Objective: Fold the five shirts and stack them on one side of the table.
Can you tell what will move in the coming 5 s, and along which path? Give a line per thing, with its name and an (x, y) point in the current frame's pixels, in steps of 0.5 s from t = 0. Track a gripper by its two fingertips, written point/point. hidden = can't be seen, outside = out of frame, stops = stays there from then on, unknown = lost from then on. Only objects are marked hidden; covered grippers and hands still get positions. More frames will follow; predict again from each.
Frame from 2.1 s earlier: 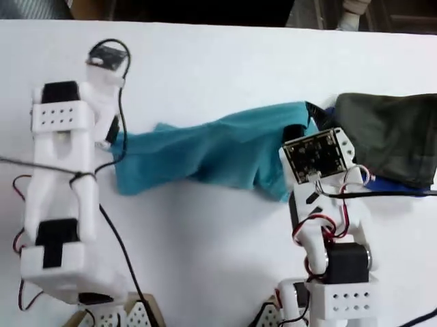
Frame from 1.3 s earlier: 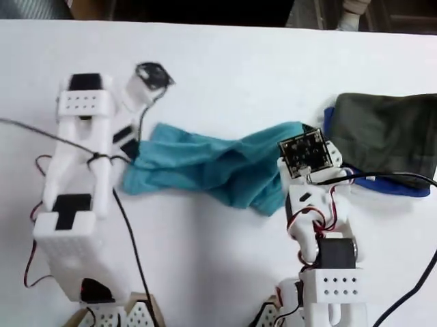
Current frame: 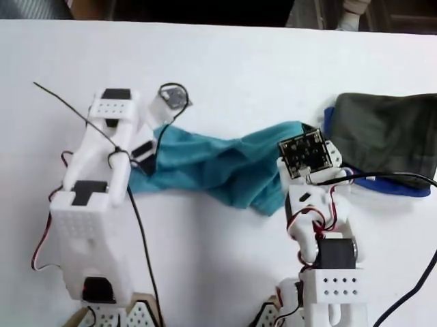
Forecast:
teal T-shirt: (218, 166) (218, 164) (215, 162) (214, 162) (213, 161) stops
left gripper: (152, 176)/(128, 170) (146, 169)/(132, 166) (136, 150)/(130, 148) (141, 148)/(126, 145) (147, 141)/(123, 138) (147, 144)/(123, 140) (145, 145)/(124, 141) (144, 148)/(124, 143) (143, 151)/(124, 144) (145, 149)/(132, 146) (145, 138)/(131, 136)

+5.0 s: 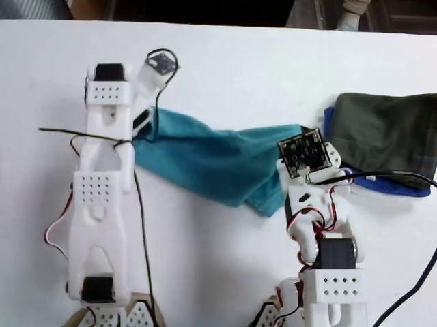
teal T-shirt: (212, 159) (212, 157) (212, 158) (213, 151) (218, 138) (225, 132) (225, 137) (219, 162) (223, 210) (224, 208) (221, 165)
left gripper: (145, 138)/(131, 136) (146, 129)/(132, 127) (147, 124)/(140, 121) (139, 108)/(134, 106) (119, 98)/(114, 96) (97, 107)/(92, 105) (72, 113)/(67, 111) (46, 118)/(39, 117) (33, 137)/(25, 136) (43, 130)/(36, 129) (62, 106)/(56, 104)
right gripper: (296, 130)/(302, 126) (296, 130)/(302, 126) (296, 134)/(301, 131) (299, 128)/(305, 124) (313, 100)/(321, 95) (333, 79)/(342, 74) (347, 75)/(357, 69) (363, 109)/(375, 103) (406, 178)/(420, 174) (385, 150)/(399, 144) (329, 57)/(339, 51)

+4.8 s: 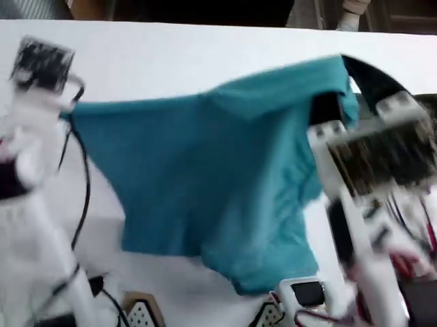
teal T-shirt: (222, 167) (219, 162) (225, 174) (230, 184) (228, 187) (227, 189) (220, 192) (219, 197) stops
left gripper: (64, 109)/(59, 107) (58, 101)/(53, 99) (71, 100)/(66, 98) (132, 111)/(117, 108) (183, 143)/(162, 139) (175, 148)/(164, 144) (147, 143)/(139, 141) (131, 164)/(117, 157) (153, 160)/(131, 154) (179, 152)/(157, 147) (180, 155)/(162, 149)
right gripper: (333, 63)/(343, 56) (324, 50)/(333, 45) (305, 51)/(312, 48) (295, 60)/(301, 57) (293, 69)/(299, 66) (293, 77)/(299, 74) (291, 104)/(297, 100) (285, 152)/(291, 149) (280, 186)/(285, 183) stops

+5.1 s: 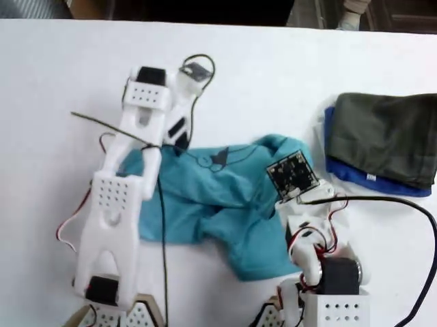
teal T-shirt: (220, 200) (220, 199) (220, 199) (214, 187) (217, 181) (230, 224) (236, 245) (227, 239) (217, 183) (206, 150) (205, 155)
left gripper: (179, 155)/(162, 149) (171, 150)/(160, 146) (164, 145)/(158, 143) (117, 123)/(111, 121) (64, 130)/(57, 129) (29, 166)/(18, 164) (25, 167)/(14, 166) (29, 166)/(19, 165) (51, 128)/(42, 126) (86, 104)/(81, 102) (97, 93)/(91, 92)
right gripper: (279, 189)/(285, 186) (279, 189)/(285, 186) (279, 189)/(285, 185) (302, 117)/(309, 113) (353, 100)/(363, 95) (411, 186)/(424, 182) (436, 214)/(436, 210) (427, 188)/(436, 183) (364, 87)/(376, 82) (283, 43)/(290, 39) (279, 50)/(285, 46)

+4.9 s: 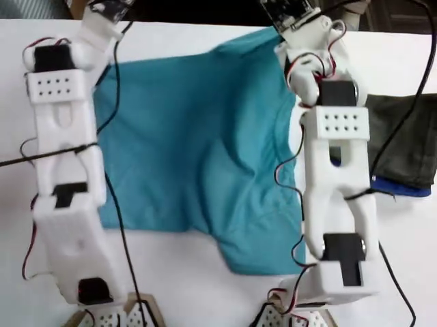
teal T-shirt: (205, 151) (208, 174) (209, 190) (208, 195) (209, 196) (209, 197) (209, 197) (209, 197) (205, 190) (201, 182) (198, 182)
left gripper: (96, 87)/(91, 86) (100, 118)/(94, 117) (106, 181)/(100, 178) (109, 194)/(104, 192) (112, 209)/(105, 206) (123, 224)/(105, 216) (121, 183)/(95, 178) (131, 170)/(114, 164) (131, 158)/(120, 153) (126, 142)/(120, 140) (98, 181)/(92, 178)
right gripper: (279, 39)/(285, 35) (278, 93)/(283, 90) (274, 149)/(280, 146) (276, 217)/(281, 214) (279, 232)/(284, 229) (280, 241)/(289, 235) (293, 209)/(307, 199) (269, 177)/(282, 168) (265, 159)/(277, 152) (270, 144)/(279, 139) (259, 165)/(270, 159)

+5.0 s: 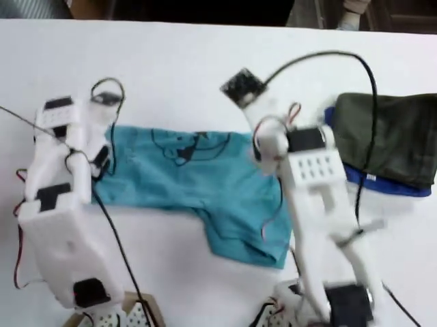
left gripper: (98, 181)/(92, 178) (86, 202)/(79, 198) (90, 204)/(83, 200) (93, 206)/(86, 203) (99, 207)/(91, 204) (106, 216)/(98, 212) (101, 219)/(93, 215) (91, 218)/(83, 214) (91, 216)/(81, 211) (104, 188)/(95, 185) (130, 176)/(121, 173)
right gripper: (259, 165)/(270, 159) (257, 197)/(267, 191) (261, 202)/(270, 196) (265, 207)/(274, 201) (267, 206)/(276, 200) (268, 203)/(276, 197) (268, 200)/(277, 194) (268, 199)/(277, 193) (268, 202)/(277, 196) (262, 220)/(273, 213) (247, 243)/(262, 234)

